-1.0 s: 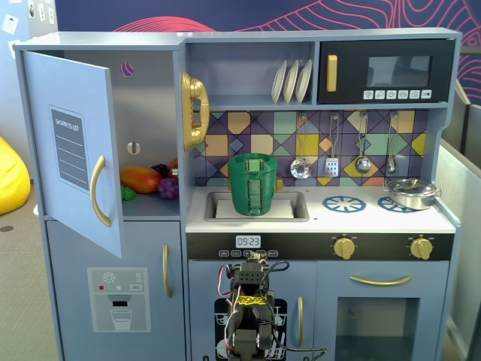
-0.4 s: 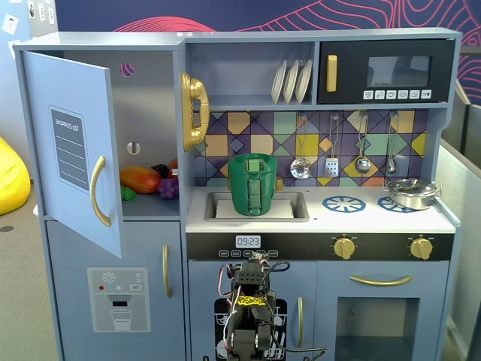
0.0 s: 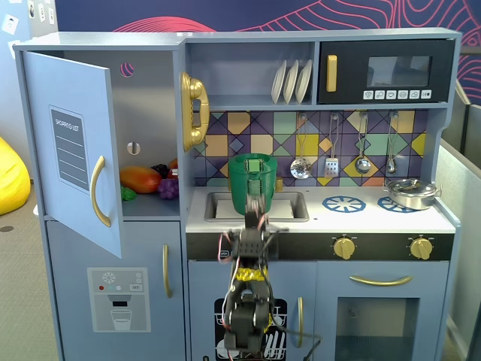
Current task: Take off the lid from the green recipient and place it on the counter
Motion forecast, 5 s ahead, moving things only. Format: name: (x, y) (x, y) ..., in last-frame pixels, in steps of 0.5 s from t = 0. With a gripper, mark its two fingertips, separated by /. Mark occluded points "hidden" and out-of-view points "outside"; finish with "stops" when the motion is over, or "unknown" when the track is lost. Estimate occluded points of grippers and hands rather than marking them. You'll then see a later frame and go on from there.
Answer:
green round lid: (253, 162) (253, 162) (253, 162) (253, 162) (253, 162) (253, 162) (262, 150) (316, 150) (328, 176) (340, 203) (339, 209)
black robot gripper: (251, 213)/(259, 213) (246, 174)/(262, 174) (236, 165)/(263, 167) (243, 163)/(263, 165) (248, 162)/(262, 163) (249, 163)/(262, 162) (254, 152)/(268, 150) (307, 154)/(319, 152) (317, 179)/(330, 179) (327, 204)/(340, 205) (314, 208)/(326, 207)

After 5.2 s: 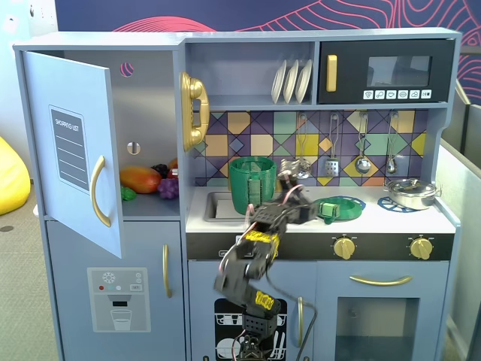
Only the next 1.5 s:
black robot gripper: (307, 208)/(319, 205) (288, 226)/(298, 225) (270, 245)/(278, 244) (251, 264)/(257, 264)

